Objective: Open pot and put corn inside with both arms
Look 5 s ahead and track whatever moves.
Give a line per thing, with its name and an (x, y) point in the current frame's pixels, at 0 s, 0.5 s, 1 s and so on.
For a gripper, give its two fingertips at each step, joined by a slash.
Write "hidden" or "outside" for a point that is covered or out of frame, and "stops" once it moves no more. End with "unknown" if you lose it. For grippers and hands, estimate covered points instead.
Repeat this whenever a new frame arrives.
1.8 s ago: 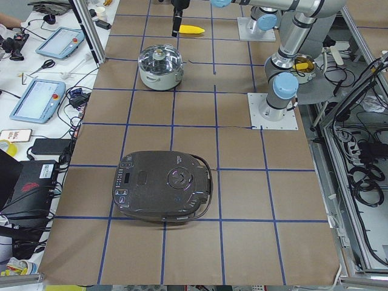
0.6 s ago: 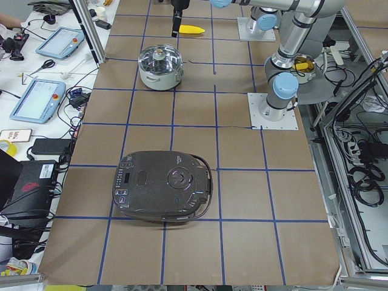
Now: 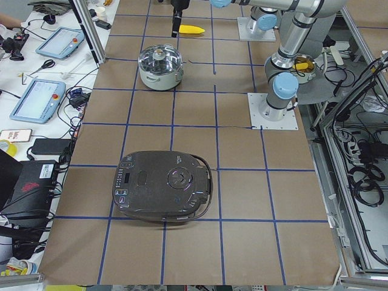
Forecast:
glass pot lid: (160, 59) (160, 59) (160, 59) (160, 59) (160, 59) (160, 59) (160, 59) (160, 59) (158, 61) (156, 62) (156, 79)
robot's left gripper: (174, 38)/(174, 26) (171, 38)/(171, 26) (167, 41)/(166, 29) (164, 55)/(163, 44) (160, 61)/(159, 50) (159, 62)/(158, 52) (159, 61)/(158, 53) (159, 60)/(158, 53) (158, 58)/(158, 52) (157, 57)/(156, 51) (153, 80)/(153, 73)

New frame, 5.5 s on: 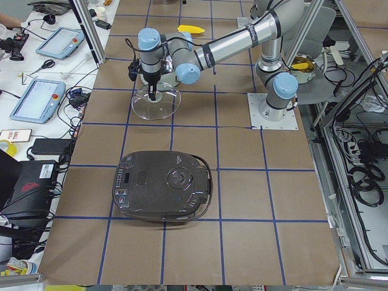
glass pot lid: (156, 101) (156, 110) (156, 116) (156, 118) (156, 119) (156, 119) (160, 121) (164, 124) stops
yellow corn cob: (191, 30) (191, 30) (191, 30) (191, 30) (188, 27) (179, 20) (169, 23) (160, 27) (158, 48) (159, 60) (159, 69)
robot's left gripper: (154, 101)/(155, 93) (153, 111)/(155, 104) (154, 116)/(156, 109) (155, 118)/(156, 111) (155, 118)/(157, 111) (155, 119)/(156, 112) (156, 121)/(158, 114) (163, 123)/(164, 116) (163, 125)/(165, 112) (162, 115)/(164, 102) (165, 99)/(167, 85)
robot's right gripper: (184, 7)/outside (185, 25)/(186, 17) (185, 34)/(187, 26) (186, 36)/(188, 31) (186, 35)/(186, 31) (175, 26)/(176, 23) (164, 24)/(165, 21) (154, 34)/(156, 31) (153, 54)/(155, 51) (152, 64)/(154, 61) (153, 67)/(157, 60)

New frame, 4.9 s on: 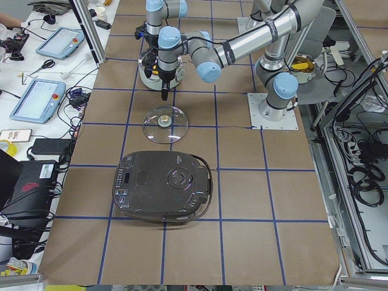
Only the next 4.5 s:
robot's left gripper: (165, 100)/(167, 87) (168, 95)/(169, 82) (169, 93)/(170, 80) (169, 77)/(171, 65) (178, 50)/(178, 39) (180, 36)/(180, 26) (179, 32)/(179, 21) (180, 31)/(180, 20) (180, 36)/(179, 25) (180, 41)/(179, 29)
robot's right gripper: (153, 67)/(157, 60) (154, 56)/(158, 47) (161, 18)/(165, 9) outside outside outside outside stops

